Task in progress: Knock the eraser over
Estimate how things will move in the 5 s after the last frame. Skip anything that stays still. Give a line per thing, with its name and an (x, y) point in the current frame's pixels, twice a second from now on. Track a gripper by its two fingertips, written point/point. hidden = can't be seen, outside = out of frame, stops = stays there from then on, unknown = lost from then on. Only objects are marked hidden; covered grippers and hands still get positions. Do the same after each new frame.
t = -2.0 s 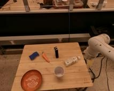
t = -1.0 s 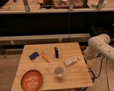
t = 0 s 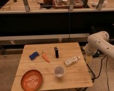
robot's right gripper: (87, 62)/(84, 49) (85, 59)/(83, 47) (84, 58)/(82, 46) (84, 56)/(81, 45) (83, 55)/(80, 44) (81, 54)/(79, 43) (80, 53)/(78, 42) (79, 53)/(76, 42) (78, 53)/(76, 42) (78, 53)/(75, 42) (77, 52)/(74, 42)

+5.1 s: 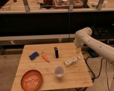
robot's right gripper: (77, 52)/(74, 42) (76, 52)/(73, 42) (76, 52)/(73, 42) (75, 52)/(72, 42) (74, 52)/(72, 42) (73, 52)/(71, 42) (73, 52)/(70, 42) (72, 50)/(70, 43) (71, 49)/(69, 45) (70, 48)/(69, 46) (68, 49)/(67, 46)

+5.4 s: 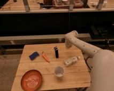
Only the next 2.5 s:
black and white striped eraser: (56, 52) (56, 52) (56, 52) (56, 52) (54, 54) (50, 57)
robot's right gripper: (67, 49)/(66, 46) (65, 50)/(64, 47) (64, 51)/(63, 48) (62, 52)/(61, 50) (59, 53)/(58, 51) (58, 54)/(56, 52)

